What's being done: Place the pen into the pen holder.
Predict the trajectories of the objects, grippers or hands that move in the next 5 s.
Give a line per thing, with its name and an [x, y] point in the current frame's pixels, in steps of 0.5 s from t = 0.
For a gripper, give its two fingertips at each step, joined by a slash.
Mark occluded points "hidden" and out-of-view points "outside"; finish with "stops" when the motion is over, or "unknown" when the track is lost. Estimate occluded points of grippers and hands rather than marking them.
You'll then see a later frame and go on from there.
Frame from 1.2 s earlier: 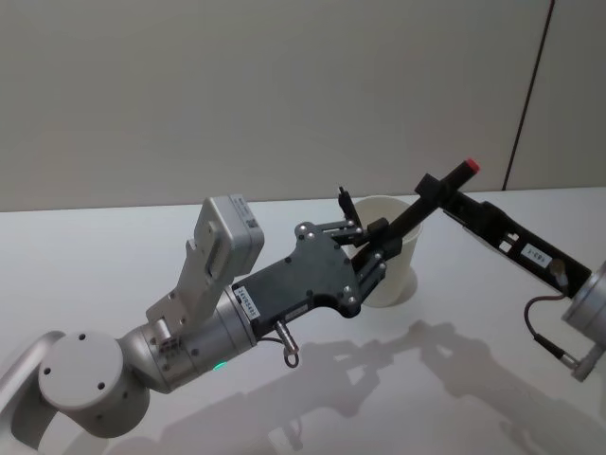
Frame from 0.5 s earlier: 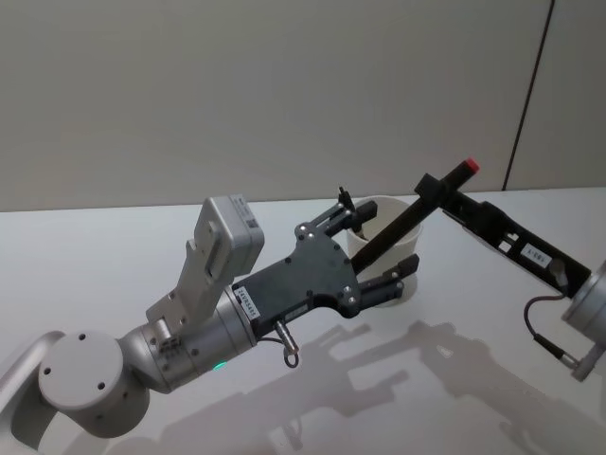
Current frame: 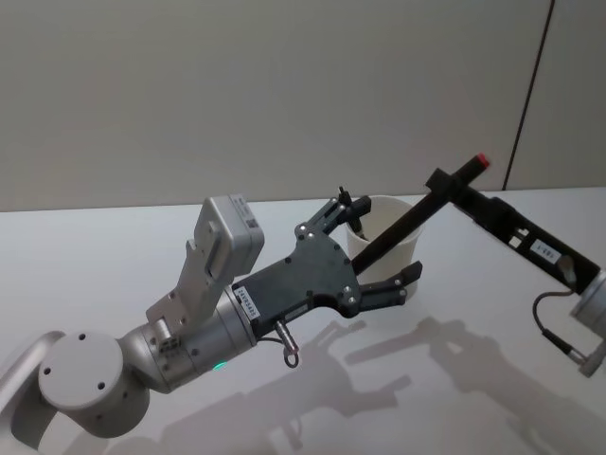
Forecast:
black marker pen with red ends: [419, 213] [460, 193] [482, 159] [485, 147] [469, 158] [456, 165] [445, 169] [431, 180] [410, 215] [390, 250] [385, 257]
right gripper: [432, 182]/[437, 174] [472, 163]/[478, 155] [491, 132]/[500, 124] [491, 122]/[503, 112] [468, 136]/[485, 125] [453, 143]/[470, 132] [440, 149]/[458, 138] [428, 154]/[449, 142] [416, 162]/[454, 142] [405, 170]/[459, 141] [430, 159]/[490, 133]

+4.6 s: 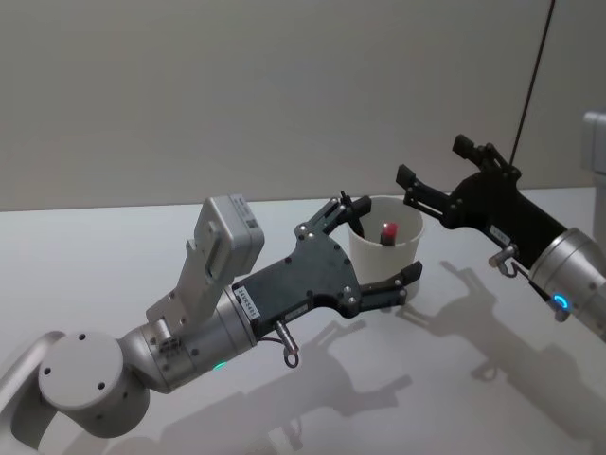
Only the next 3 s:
left gripper: [368, 202]/[419, 267] [368, 202]/[419, 267] [358, 193]/[411, 255] [323, 177]/[382, 227] [286, 165]/[347, 205] [268, 161]/[332, 196] [250, 156]/[316, 188]
right gripper: [402, 172]/[460, 141] [437, 155]/[498, 131] [451, 163]/[513, 141] [465, 206]/[531, 185] [467, 211]/[535, 191] stops

